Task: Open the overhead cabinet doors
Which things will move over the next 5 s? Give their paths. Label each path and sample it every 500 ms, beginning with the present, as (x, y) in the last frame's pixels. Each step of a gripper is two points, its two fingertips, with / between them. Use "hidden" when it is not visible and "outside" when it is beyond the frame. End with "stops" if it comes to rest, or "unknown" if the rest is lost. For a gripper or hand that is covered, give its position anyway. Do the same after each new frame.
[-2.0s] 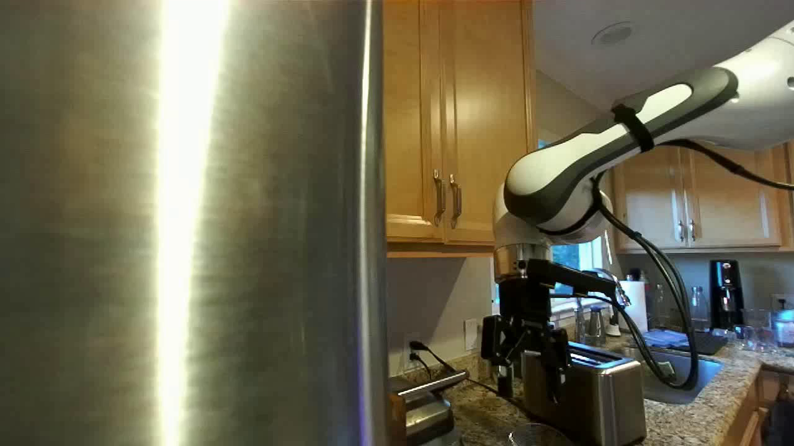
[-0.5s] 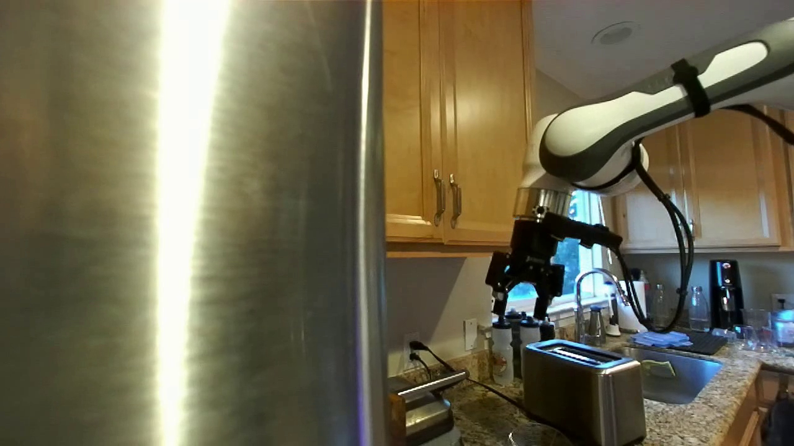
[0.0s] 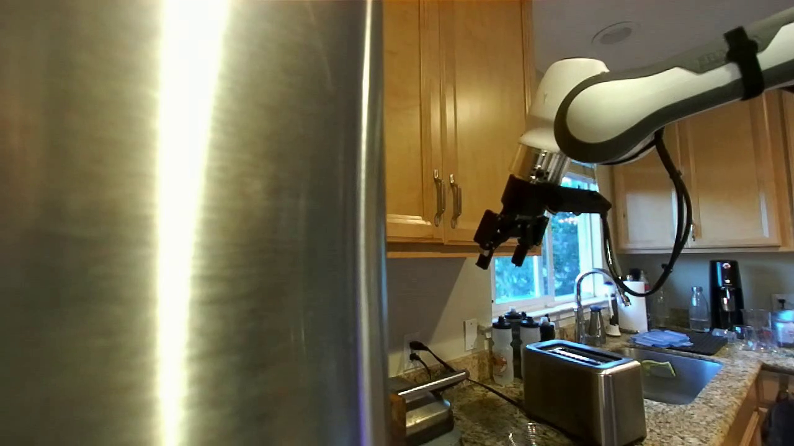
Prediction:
wooden cabinet door: (407, 116) (407, 116) (407, 116) (407, 116) (407, 116) (407, 116) (407, 116) (410, 116) (419, 115) (428, 114) (433, 113)
gripper: (514, 264)/(483, 267) (511, 261)/(479, 263) (487, 240)/(456, 239) (471, 211)/(441, 210) (458, 198)/(427, 194) (443, 201)/(424, 199) (442, 202)/(434, 201) (444, 202)/(439, 202) (467, 196)/(462, 196) (488, 189)/(483, 188) (497, 184)/(487, 186)

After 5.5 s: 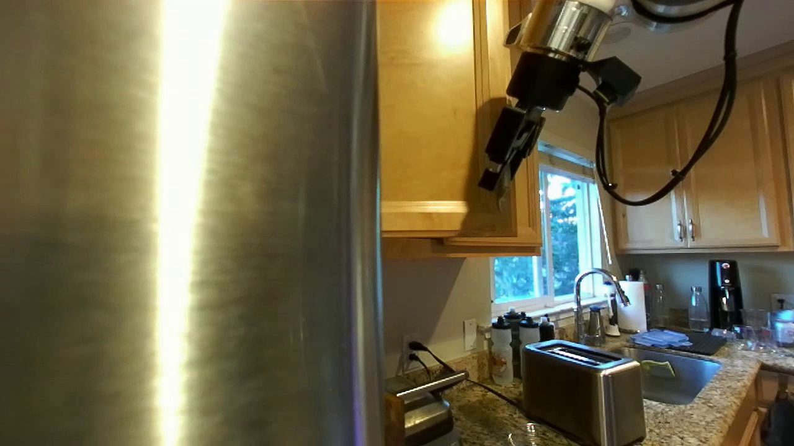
wooden cabinet door: (438, 113) (440, 113) (434, 113) (429, 113) (424, 114) (418, 115) (422, 114) (436, 113) (450, 111) (454, 110) (460, 108)
gripper: (501, 181)/(485, 187) (504, 184)/(485, 179) (537, 204)/(508, 199) (539, 195)/(517, 195) (489, 209)/(478, 211) (464, 216)/(461, 219) (461, 215)/(467, 220) (479, 210)/(494, 213) (503, 202)/(524, 203) (506, 197)/(533, 196) (495, 201)/(542, 196)

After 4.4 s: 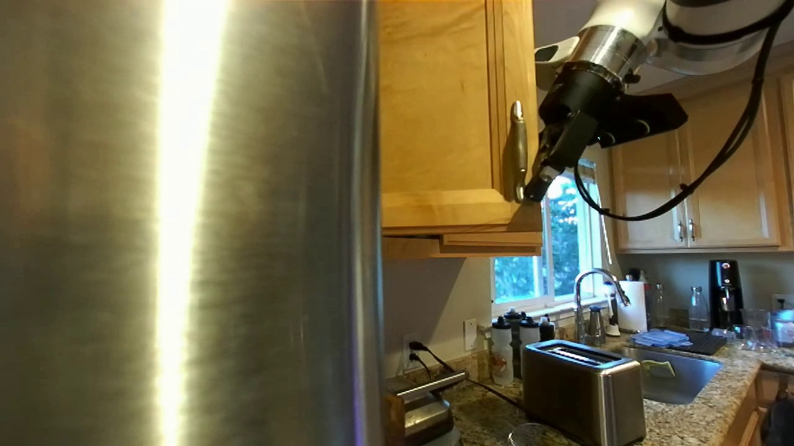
wooden cabinet door: (453, 110) (459, 108) (459, 109) (453, 110) (450, 111) (450, 111) (451, 111) (456, 111) (460, 107) (447, 103) (413, 97)
gripper: (507, 199)/(529, 198) (494, 197)/(541, 192) (513, 222)/(548, 219) (528, 238)/(543, 239) (546, 243)/(545, 249) (553, 243)/(545, 250) (511, 238)/(498, 241) (492, 227)/(483, 228) (478, 200)/(487, 198) (459, 183)/(489, 169) (445, 204)/(446, 192)

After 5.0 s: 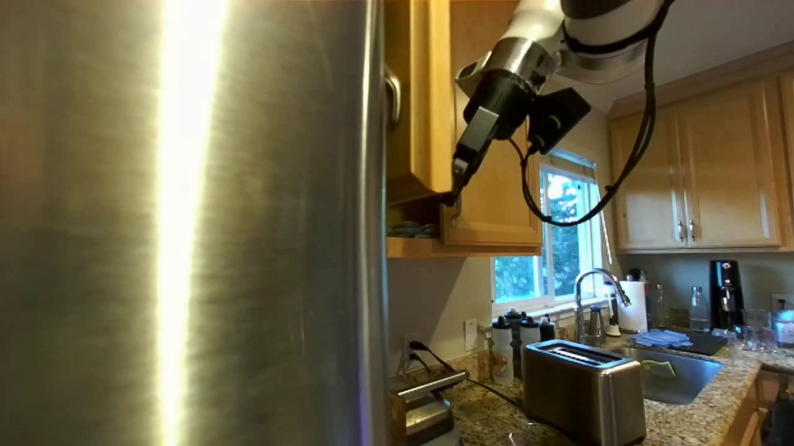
wooden cabinet door: (486, 120) (486, 120) (486, 120) (486, 120) (486, 120) (486, 120) (486, 120) (486, 120) (487, 120) (494, 120) (516, 120)
gripper: (445, 204)/(446, 192) (441, 217)/(421, 209) (469, 206)/(442, 206) (480, 200)/(453, 201) (475, 197)/(449, 198) (475, 205)/(449, 207) (459, 207)/(443, 209) (457, 208)/(449, 209) (458, 209)/(453, 209) (476, 212)/(471, 212) (524, 208)/(517, 208)

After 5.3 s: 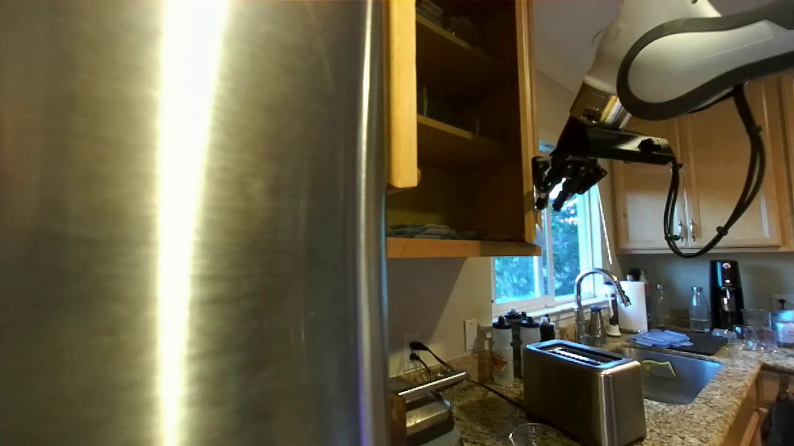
wooden cabinet door: (527, 120) (544, 120) (559, 120) (560, 120) (558, 120) (558, 120) (560, 120) (574, 120) (599, 120) (616, 121) (624, 121)
gripper: (553, 207)/(540, 206) (606, 204)/(567, 204) (663, 193)/(607, 203) (676, 207)/(623, 229) (614, 219)/(568, 237) (558, 207)/(519, 223) (555, 206)/(519, 224) (585, 205)/(547, 224) (626, 212)/(584, 230) (658, 223)/(613, 238) (672, 226)/(626, 241)

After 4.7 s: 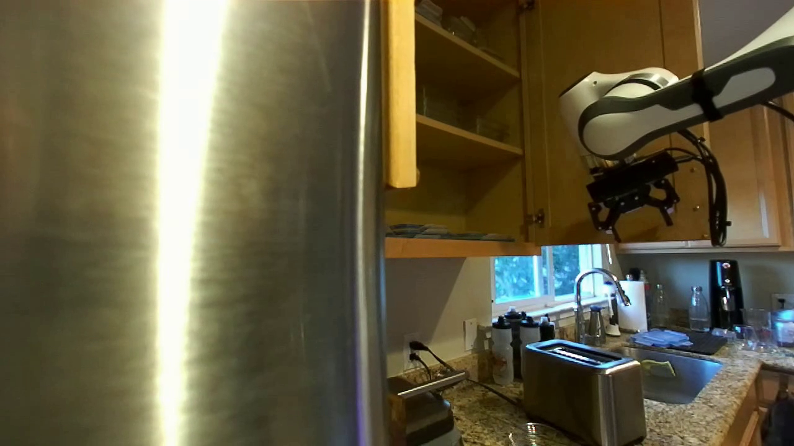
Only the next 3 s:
gripper: (666, 224)/(621, 239) (672, 226)/(626, 241) (644, 227)/(600, 241) (576, 237)/(535, 243) (540, 266)/(502, 267) (550, 292)/(518, 296) (550, 293)/(517, 296)

